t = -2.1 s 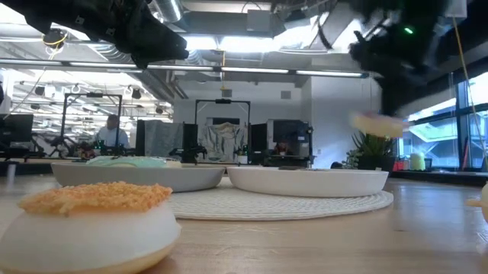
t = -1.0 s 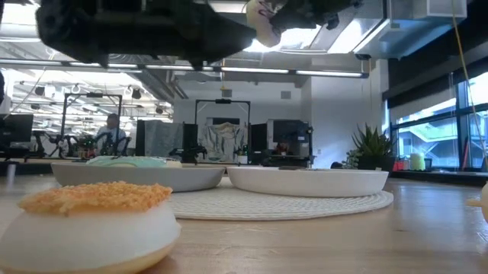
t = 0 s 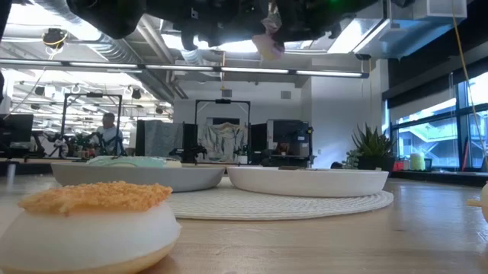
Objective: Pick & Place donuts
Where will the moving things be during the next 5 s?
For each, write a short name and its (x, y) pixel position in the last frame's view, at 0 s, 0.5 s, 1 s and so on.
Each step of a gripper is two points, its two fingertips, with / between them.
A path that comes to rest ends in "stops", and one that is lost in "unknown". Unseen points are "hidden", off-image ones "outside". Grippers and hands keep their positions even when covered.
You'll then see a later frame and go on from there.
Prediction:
pink frosted donut: (268, 36) (258, 48) (257, 47) (256, 38) (254, 23) (241, 42) (219, 85) (198, 127) (189, 146) (188, 150) (186, 153)
robot's left gripper: (251, 36)/(263, 32) (237, 47)/(249, 46) (242, 46)/(248, 45) (240, 46)/(241, 46) (212, 34)/(212, 34) (271, 3)/(271, 3) (225, 77)/(225, 77) (184, 115)/(184, 115) (176, 137)/(177, 136) (175, 138)/(179, 135) (173, 140)/(182, 133)
robot's right gripper: (273, 40)/(275, 40) (264, 49)/(266, 49) (263, 48)/(264, 48) (261, 46)/(265, 47) (286, 28)/(292, 32) (298, 44)/(302, 47) (321, 71)/(324, 71) stops

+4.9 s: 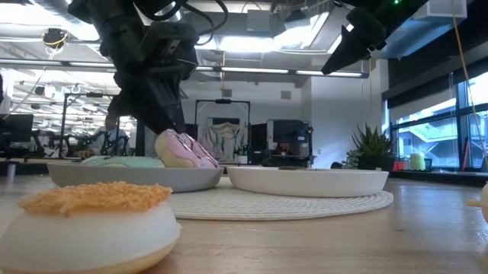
white donut with orange crumbs: (88, 231) (88, 231) (88, 231) (88, 231) (88, 231) (88, 231) (88, 231) (77, 232) (68, 230) (75, 225) (108, 176)
robot's left gripper: (173, 140)/(181, 133) (171, 127)/(179, 119) (130, 81)/(127, 65) (114, 91)/(91, 67) (151, 150)/(119, 126) (150, 147)/(104, 113) (148, 155)/(101, 129) (135, 220)/(73, 208) (134, 220)/(70, 206) (127, 227)/(76, 218) (103, 222)/(97, 221)

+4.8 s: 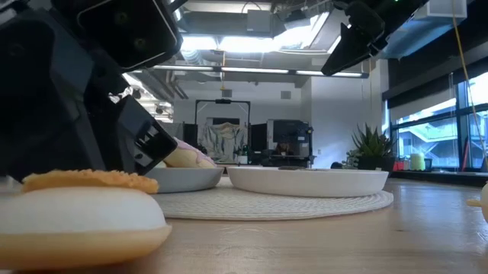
white donut with orange crumbs: (78, 221) (153, 109) (218, 50) (247, 28) (247, 28) (246, 28) (248, 30) (251, 35) (278, 78) (305, 121) (332, 164)
robot's left gripper: (121, 224)/(100, 220) (169, 122)/(169, 121) (262, 38)/(262, 38) (249, 27)/(249, 27) (246, 29)/(246, 29) (245, 27)/(246, 27) (245, 29)/(246, 30) (234, 23)/(243, 30) (226, 20)/(237, 29) stops
robot's right gripper: (323, 73)/(326, 75) (320, 70)/(323, 73) (307, 55)/(313, 58) (285, 29)/(289, 35) (257, 35)/(264, 40) (258, 33)/(262, 37) (260, 36)/(260, 37) (262, 40)/(262, 40) (321, 119)/(321, 119) (344, 141)/(344, 141) (344, 160)/(344, 161)

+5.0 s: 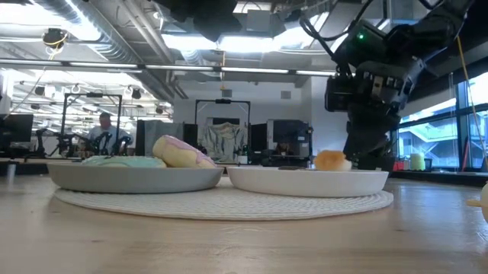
white donut with orange crumbs: (332, 164) (332, 165) (333, 167) (338, 171) (342, 174) stops
robot's left gripper: (228, 20)/(239, 28) (228, 20)/(239, 28) (229, 20)/(239, 28) (229, 20)/(239, 28) (223, 22)/(234, 30) outside (88, 80)/(57, 15) outside outside outside outside
robot's right gripper: (344, 160)/(344, 161) (344, 162)/(344, 163) (345, 159)/(346, 168) (349, 162)/(350, 171) (340, 121)/(341, 130) (324, 108)/(326, 113) (325, 109)/(327, 114) (321, 105)/(323, 110) (314, 100)/(317, 106) stops

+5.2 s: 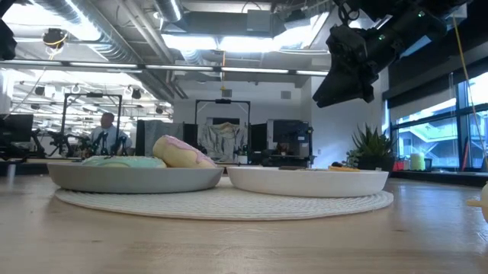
purple sprinkled donut: hidden hidden hidden (192, 36) (206, 39) (209, 32) (213, 33) (213, 33) (230, 68) (260, 124) (271, 155)
robot's left gripper: outside outside (135, 50)/(134, 49) (191, 40)/(193, 40) (202, 40)/(204, 40) (203, 33)/(205, 33) (209, 33)/(211, 33) (208, 33)/(212, 33) (188, 0)/outside (194, 0)/outside (200, 13)/(209, 10)
robot's right gripper: (313, 100)/(317, 106) (314, 100)/(317, 106) (297, 74)/(299, 80) (258, 31)/(262, 36) (223, 34)/(228, 39) (217, 34)/(223, 39) (216, 33)/(220, 37) (217, 36)/(219, 37) (227, 55)/(228, 56) (285, 130)/(285, 132) (278, 148)/(278, 151)

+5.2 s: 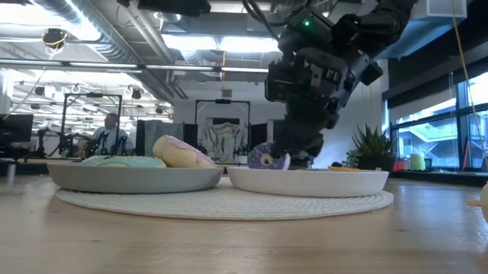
purple sprinkled donut: (268, 161) (265, 161) (265, 161) (263, 162) (264, 162) (263, 164) (261, 168) (263, 170) (264, 172) stops
robot's right gripper: (276, 155)/(276, 158) (271, 155)/(271, 157) (271, 156)/(271, 158) (269, 157)/(269, 159) (270, 157)/(270, 159) (269, 158)/(269, 160) (269, 167)/(270, 168) (266, 160)/(267, 168) (278, 166)/(279, 173) (291, 134)/(291, 145) (373, 129)/(364, 137)

